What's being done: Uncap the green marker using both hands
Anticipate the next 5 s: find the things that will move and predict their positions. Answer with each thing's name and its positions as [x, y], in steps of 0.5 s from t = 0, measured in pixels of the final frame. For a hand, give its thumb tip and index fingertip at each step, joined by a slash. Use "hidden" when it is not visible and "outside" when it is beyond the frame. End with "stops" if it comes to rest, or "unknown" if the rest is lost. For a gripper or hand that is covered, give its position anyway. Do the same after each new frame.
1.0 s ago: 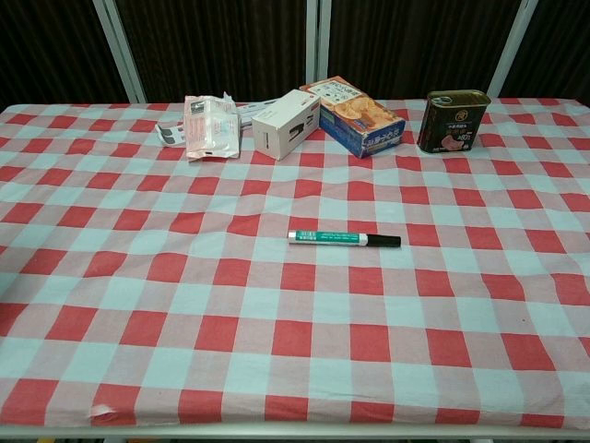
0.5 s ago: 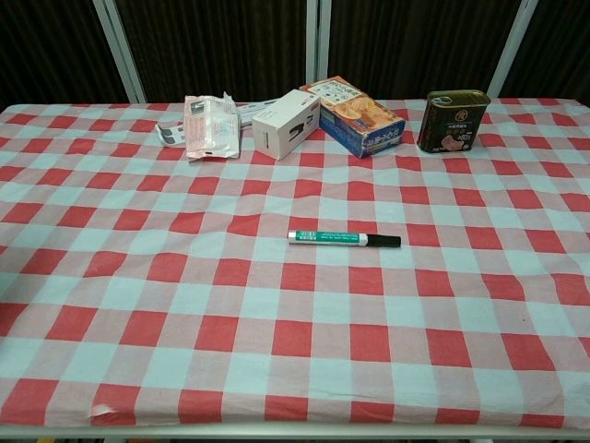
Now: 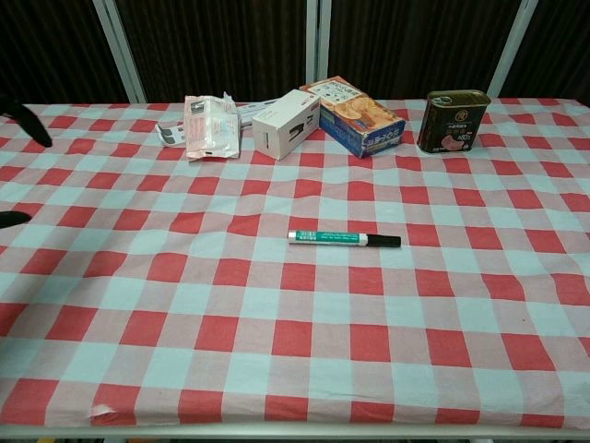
green marker body: [331, 238] [331, 238] [331, 238] [331, 238] [331, 238] [332, 241] [330, 239] [346, 218] [348, 203] [352, 198] [357, 200]
black marker cap: [384, 241] [384, 241] [384, 241] [384, 241] [384, 241] [384, 241] [381, 234] [401, 210] [406, 196] [411, 192] [416, 192]
left robot hand: [29, 218]/[49, 145] [241, 217]/[260, 161] [307, 238]/[321, 199] [324, 244]/[337, 210] [324, 249]/[330, 226] [319, 252]/[322, 234] [319, 251]/[322, 233] [333, 232]/[339, 212] [336, 218]/[342, 197] [341, 214]/[347, 193] [346, 215]/[351, 193]
right robot hand: outside outside outside outside outside outside outside [542, 224]/[507, 150] [472, 204]/[444, 159] [427, 196]/[405, 173] [419, 200]/[400, 183]

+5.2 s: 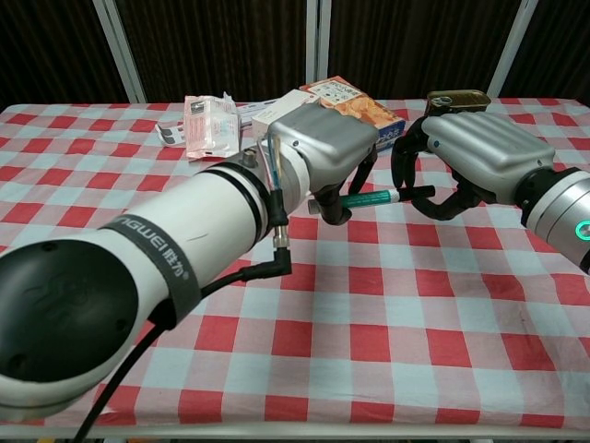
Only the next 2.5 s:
green marker body: [358, 200] [353, 194] [318, 199] [283, 217] [264, 234] [264, 234]
black marker cap: [417, 192] [420, 191] [440, 196] [453, 223] [454, 251] [454, 251]
left robot hand: [347, 215]/[352, 194] [340, 208]/[346, 188] [303, 213]/[310, 193] [264, 227]/[274, 202] [229, 222]/[243, 187] [184, 154]/[193, 111]
right robot hand: [415, 201]/[398, 186] [418, 199]/[413, 186] [440, 204]/[446, 195] [451, 226]/[449, 203] [462, 241]/[444, 194] [514, 212]/[491, 148]

